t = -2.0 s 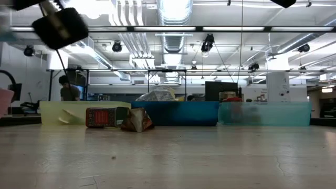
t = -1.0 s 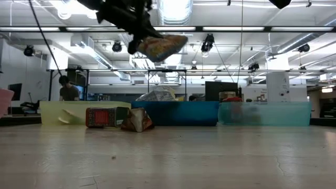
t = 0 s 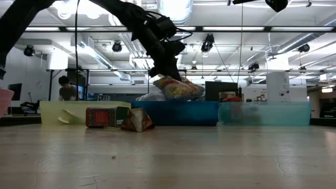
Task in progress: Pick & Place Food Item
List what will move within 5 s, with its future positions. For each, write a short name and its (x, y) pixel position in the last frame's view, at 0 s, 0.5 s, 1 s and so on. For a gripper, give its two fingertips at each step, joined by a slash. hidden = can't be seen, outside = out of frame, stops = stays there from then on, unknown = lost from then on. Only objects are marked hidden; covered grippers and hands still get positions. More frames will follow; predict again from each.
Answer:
colorful snack bag: (179, 88) (175, 94) (174, 95) stops
orange food pouch: (138, 120) (138, 120) (138, 120) (138, 120) (138, 120) (138, 120) (138, 120) (138, 120) (138, 120) (136, 121) (100, 127)
silvery plastic food bag: (156, 99) (153, 101) (152, 101) stops
robot's left gripper: (179, 81)/(179, 81) (174, 91)/(174, 91) (175, 91)/(175, 91) (175, 91)/(176, 91) (171, 93)/(175, 91) (170, 87)/(181, 80) (155, 63)/(161, 53) (133, 69)/(134, 67) (141, 91)/(141, 91) (143, 109)/(143, 109) (95, 118)/(95, 118)
robot's right gripper: outside/(233, 2) outside/(234, 2) outside/(234, 3) outside/(234, 2) outside/(234, 2) outside/(234, 2) outside/(234, 3) outside/(227, 7) outside/(222, 2) outside outside

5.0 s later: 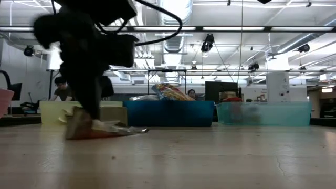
orange food pouch: (100, 127) (87, 127) (87, 127) (87, 127) (87, 125) (85, 117) (83, 110) (81, 103) hidden hidden hidden
robot's left gripper: (95, 118)/(95, 118) (97, 79)/(97, 74) (80, 98)/(88, 79) (75, 105)/(85, 81) (73, 116)/(86, 94) (65, 137)/(78, 116) (62, 143)/(66, 137) (80, 92)/(81, 87) outside outside outside

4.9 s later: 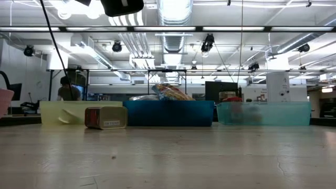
orange food pouch: hidden hidden hidden hidden hidden (184, 1) (207, 4) (239, 14) (256, 32) (263, 55) (257, 79)
robot's left gripper: outside outside outside outside outside outside (133, 46)/(145, 27) (133, 60)/(148, 44) (135, 60)/(149, 44) stops
robot's right gripper: outside outside outside outside outside outside outside outside (256, 24)/(256, 24) (258, 51)/(258, 51) (255, 78)/(255, 78)

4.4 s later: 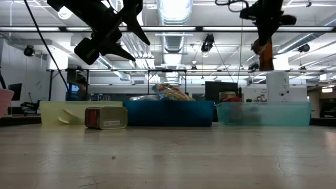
orange food pouch: (264, 50) (259, 75) (253, 99) (252, 107) (251, 106) stops
robot's left gripper: (136, 60)/(149, 44) (136, 60)/(149, 45) (136, 62)/(149, 46) (136, 62)/(149, 46) (136, 62)/(149, 47) (136, 62)/(149, 47) (136, 62)/(149, 47) (136, 62)/(149, 47) (136, 62)/(149, 47) (136, 62)/(149, 47) (133, 66)/(147, 51)
robot's right gripper: (262, 45)/(262, 45) (255, 75)/(255, 75) (252, 90)/(252, 90) (253, 101)/(253, 101) (250, 100)/(251, 100) (246, 100)/(253, 100) (249, 82)/(261, 84) (254, 53)/(265, 59) outside/(251, 16) outside/(260, 17) outside

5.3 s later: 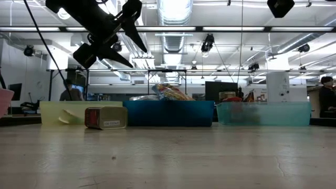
robot's left gripper: (133, 66)/(146, 51) (135, 63)/(147, 51) (121, 70)/(135, 61) (113, 65)/(131, 63) (105, 72)/(125, 72) (96, 71)/(120, 74) (92, 86)/(124, 90) (90, 106)/(121, 107) (91, 123)/(121, 121) (94, 128)/(125, 124) (94, 127)/(119, 125)

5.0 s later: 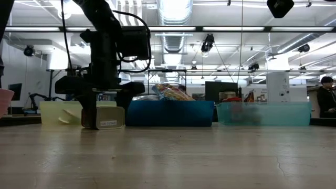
rectangular red and gold tin: (103, 118) (109, 117) (116, 113) (122, 108) (148, 91) (151, 79) (157, 68) (161, 56) (166, 42) (172, 13) hidden
robot's left gripper: (94, 127)/(119, 125) (97, 127)/(124, 123) (105, 121)/(131, 116) (111, 119)/(138, 112) (138, 106)/(163, 92) (145, 94)/(168, 77) (151, 85)/(174, 64) (156, 75)/(177, 50) (164, 64)/(182, 35) (182, 19)/outside outside

